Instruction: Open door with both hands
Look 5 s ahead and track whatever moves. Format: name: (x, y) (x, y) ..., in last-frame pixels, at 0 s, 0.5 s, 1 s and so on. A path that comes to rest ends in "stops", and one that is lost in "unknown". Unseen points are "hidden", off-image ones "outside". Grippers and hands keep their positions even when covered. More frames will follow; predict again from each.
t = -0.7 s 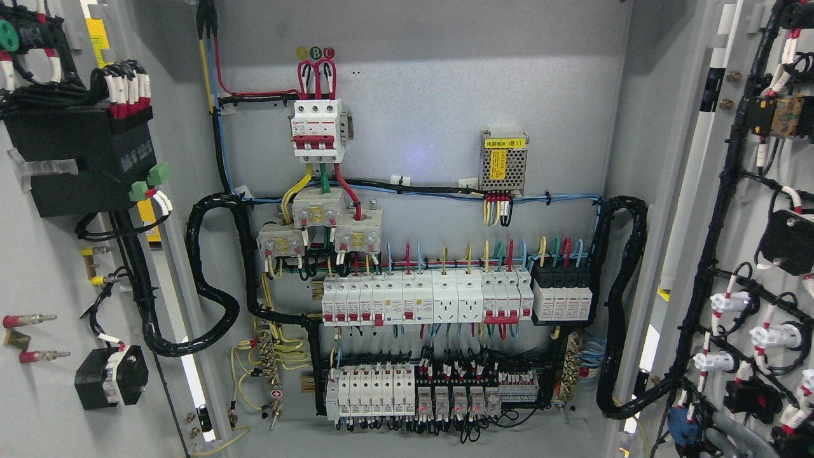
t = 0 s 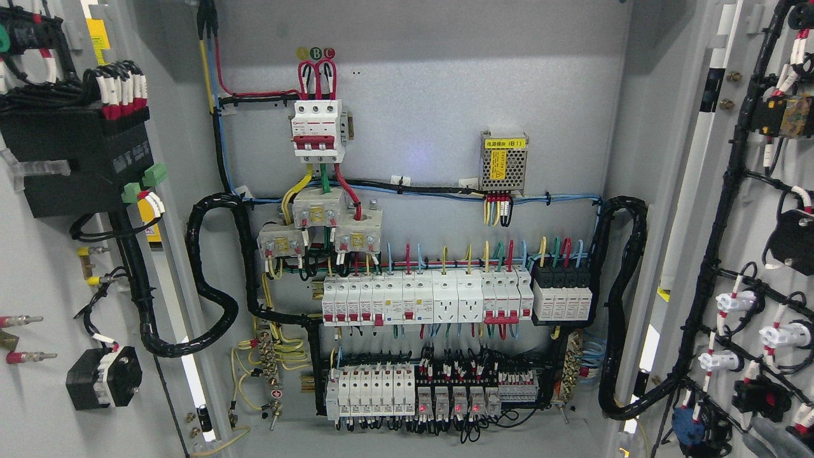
grey cabinet door with wiring: (74, 251) (71, 252) (67, 254) (65, 255) (63, 256) stops

